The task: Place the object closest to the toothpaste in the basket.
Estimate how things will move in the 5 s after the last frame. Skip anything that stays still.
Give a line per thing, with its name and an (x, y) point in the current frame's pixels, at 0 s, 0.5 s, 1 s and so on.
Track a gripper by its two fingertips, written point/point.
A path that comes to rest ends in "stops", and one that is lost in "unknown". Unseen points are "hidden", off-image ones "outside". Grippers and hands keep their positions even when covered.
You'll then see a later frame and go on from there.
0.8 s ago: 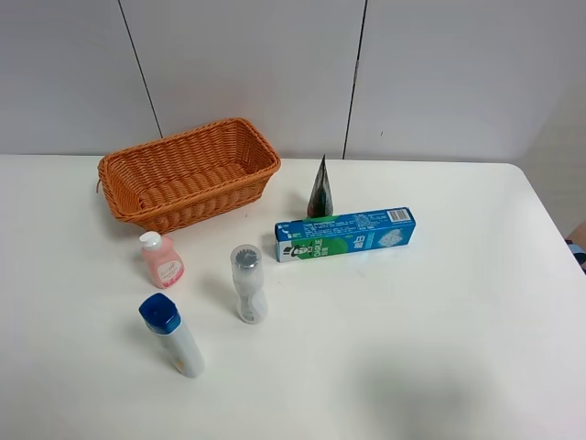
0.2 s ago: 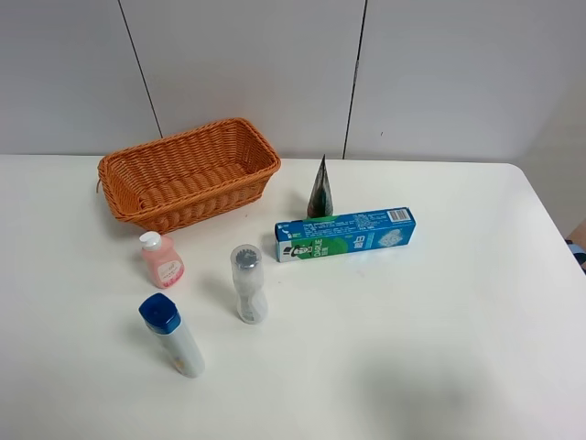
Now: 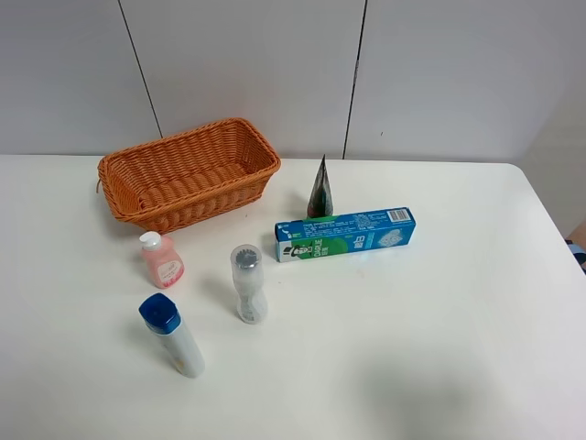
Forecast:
black cosmetic tube: (320, 195) (320, 195) (320, 195) (320, 195) (320, 195) (318, 195) (317, 193) (289, 136) (237, 123) (211, 145) (180, 170)
black robot gripper: outside (544, 215)/(582, 227) (423, 168)/(480, 174) (326, 157)/(390, 161) (289, 183)/(350, 188) (302, 191)/(342, 195) (315, 189)/(324, 190) (284, 135)/(292, 136) (231, 125)/(239, 127) (199, 87)/(242, 87) outside

